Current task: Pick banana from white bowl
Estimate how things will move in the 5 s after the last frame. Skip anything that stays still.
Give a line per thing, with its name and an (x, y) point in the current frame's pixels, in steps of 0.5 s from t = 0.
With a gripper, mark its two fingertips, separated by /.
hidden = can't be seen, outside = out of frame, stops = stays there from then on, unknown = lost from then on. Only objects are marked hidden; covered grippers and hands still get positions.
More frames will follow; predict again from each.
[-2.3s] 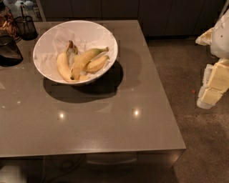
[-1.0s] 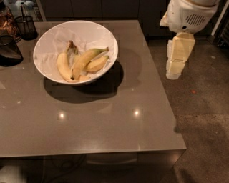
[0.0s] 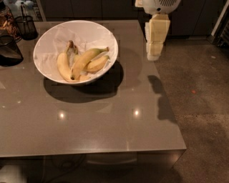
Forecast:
robot gripper: (153, 58)/(138, 5) (143, 53)/(126, 1) (133, 49)/(113, 0) (121, 48)/(102, 5) (111, 52)/(95, 19) (105, 54)/(90, 27) (100, 57)/(84, 32) (95, 60)/(81, 38) (94, 63)/(81, 44) (94, 65)/(81, 48) (93, 65)/(81, 51)

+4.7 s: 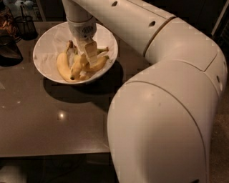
yellow banana with green stem: (85, 60) (85, 60) (85, 60) (85, 60) (85, 61) (84, 62) (84, 62) (87, 60) (89, 56) (90, 53) (86, 56)
robot gripper: (93, 66)/(81, 50) (93, 64)/(80, 51) (93, 65)/(80, 52) (93, 66)/(81, 53) (92, 66)/(83, 55) (92, 66)/(85, 56) (92, 65)/(86, 55) (97, 61)/(91, 51) (99, 58)/(93, 46) (100, 54)/(94, 41) (97, 58)/(91, 43)

